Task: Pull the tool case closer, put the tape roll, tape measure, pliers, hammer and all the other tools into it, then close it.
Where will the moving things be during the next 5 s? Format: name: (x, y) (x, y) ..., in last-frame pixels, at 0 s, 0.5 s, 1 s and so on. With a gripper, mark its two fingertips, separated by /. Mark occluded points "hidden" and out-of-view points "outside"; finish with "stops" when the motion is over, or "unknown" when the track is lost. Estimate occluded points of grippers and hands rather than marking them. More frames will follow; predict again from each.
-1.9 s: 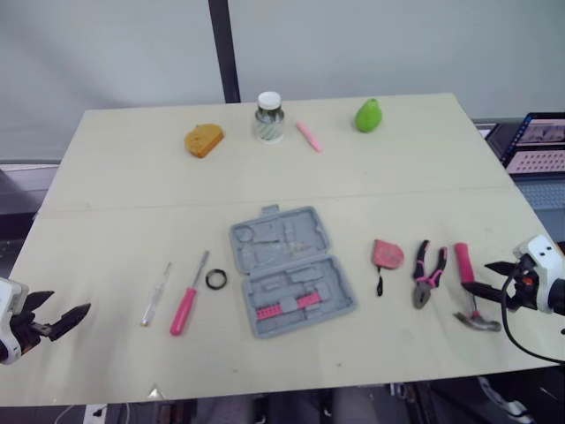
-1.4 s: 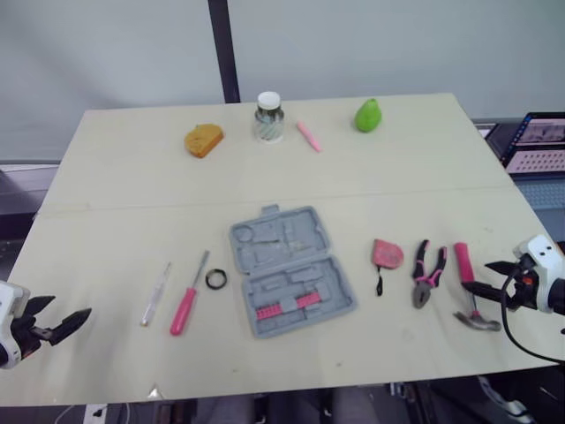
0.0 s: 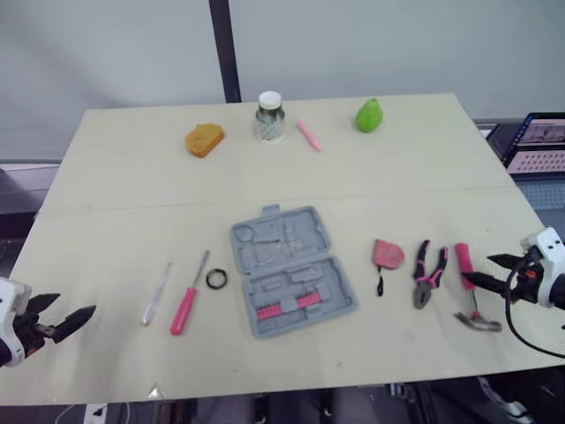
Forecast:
grey tool case: (296, 272) (296, 272) (296, 272) (296, 272) (296, 272) (296, 276) (296, 281) (297, 295) (299, 317) (299, 331) (298, 340)
left gripper: (60, 294)/(96, 306) (140, 279)/(165, 296) (202, 282)/(209, 288) (232, 284)/(236, 286) (242, 273)/(247, 275) (245, 274)/(250, 276) (248, 278)/(252, 280) (248, 291)/(252, 293) (247, 311)/(252, 313) (247, 323)/(251, 326) (246, 331)/(251, 334)
right gripper: (486, 257)/(461, 274) (430, 240)/(411, 261) (374, 244)/(369, 252) (351, 251)/(348, 254) (349, 250)/(346, 254) (346, 257)/(342, 260) (342, 266)/(337, 269) (340, 282)/(336, 285) (344, 304)/(340, 307) (347, 319)/(342, 322) (348, 329)/(343, 332)

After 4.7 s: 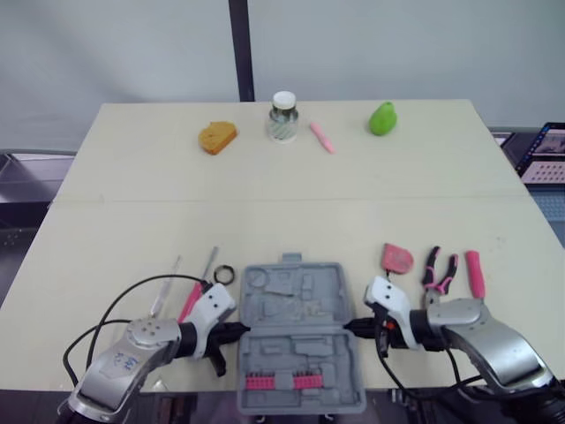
left gripper: (246, 327)/(251, 329) (246, 332)/(250, 334) (246, 333)/(250, 335) (188, 318)/(201, 321) (93, 292)/(119, 294) (52, 298)/(89, 298) (64, 294)/(102, 297) (153, 274)/(175, 300) (205, 272)/(214, 293) (217, 276)/(220, 284) (216, 272)/(221, 292)
right gripper: (347, 324)/(343, 327) (348, 330)/(343, 333) (348, 333)/(343, 335) (396, 306)/(387, 311) (472, 263)/(455, 270) (511, 271)/(484, 278) (514, 272)/(487, 282) (390, 239)/(381, 272) (315, 238)/(316, 283) (297, 241)/(298, 290) (296, 246)/(296, 293)

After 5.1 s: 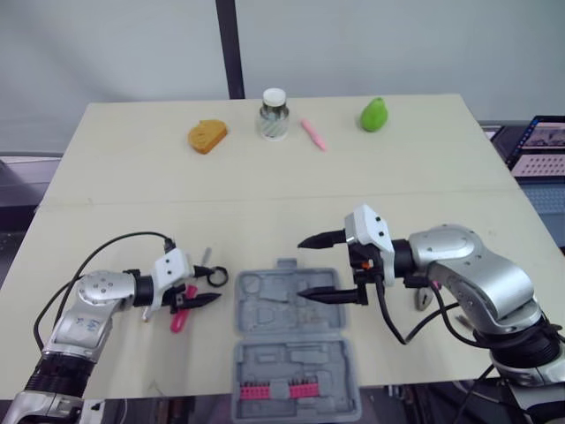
black tape roll: (219, 277) (219, 277) (215, 277) (214, 276) (218, 276) (219, 276) (220, 277) (226, 273) (249, 267) (257, 275) (257, 279)
left gripper: (215, 271)/(222, 294) (219, 275)/(224, 298) (220, 275)/(225, 298) (221, 275)/(227, 296) (223, 273)/(230, 294) (224, 274)/(231, 291) (225, 279)/(229, 285) (230, 276)/(234, 280) (252, 270)/(254, 275) (261, 277)/(263, 282) (262, 281)/(264, 285)
right gripper: (297, 246)/(297, 294) (295, 247)/(295, 295) (294, 246)/(293, 293) (293, 245)/(291, 292) (293, 245)/(291, 292) (293, 246)/(291, 293) (293, 246)/(291, 293) (299, 247)/(297, 293) (331, 244)/(328, 290) (355, 240)/(350, 285) (354, 238)/(348, 284)

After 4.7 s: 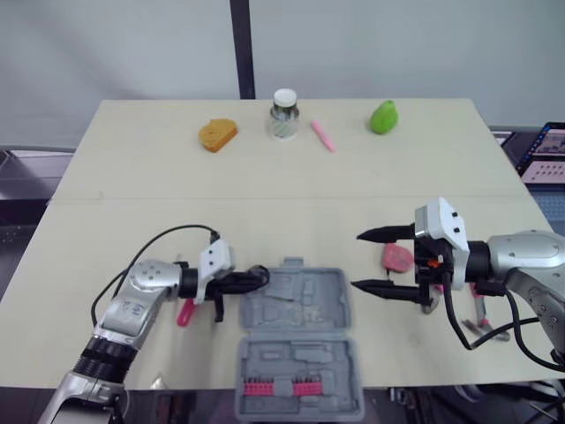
left gripper: (262, 278)/(264, 283) (261, 283)/(264, 286) (260, 284)/(262, 287) (260, 284)/(263, 288) (263, 277)/(266, 291) (262, 261)/(272, 293) (261, 264)/(270, 290) (261, 268)/(269, 287) (261, 271)/(268, 287) (261, 273)/(268, 288) (255, 270)/(262, 285)

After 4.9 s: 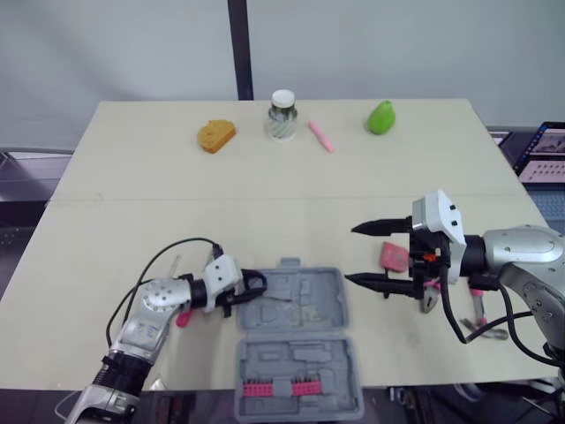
left gripper: (260, 273)/(267, 288) (233, 260)/(243, 275) (129, 273)/(158, 285) (45, 289)/(86, 295) (83, 271)/(120, 283) (186, 254)/(210, 282) (279, 262)/(290, 307) (291, 262)/(300, 308) (294, 261)/(304, 307) (296, 262)/(307, 307) (300, 261)/(310, 306)
right gripper: (350, 230)/(344, 276) (372, 231)/(361, 268) (457, 251)/(435, 270) (526, 271)/(494, 278) (499, 265)/(467, 275) (440, 262)/(410, 275) (401, 277)/(372, 287) (389, 276)/(373, 285) (387, 272)/(376, 280) stops

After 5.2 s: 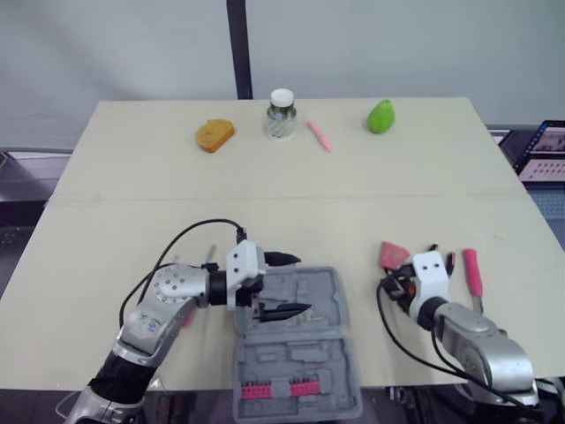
pink tape measure: (393, 256) (393, 255) (390, 267) (389, 287) (388, 309) (387, 326) stops
left gripper: (301, 261)/(312, 306) (302, 261)/(313, 306) (301, 272)/(309, 318) (299, 282)/(305, 329) (298, 291)/(300, 339) (296, 299)/(296, 348) (294, 304)/(294, 353) (287, 310)/(290, 365) (289, 311)/(291, 368) (292, 310)/(294, 367) (294, 310)/(296, 367)
right gripper: (385, 273)/(381, 278) (386, 269)/(384, 273) (388, 283)/(385, 287) (387, 306)/(384, 310) (385, 331)/(382, 335) (391, 349)/(384, 358) (424, 345)/(400, 377) (397, 303)/(405, 348) (383, 305)/(392, 348) stops

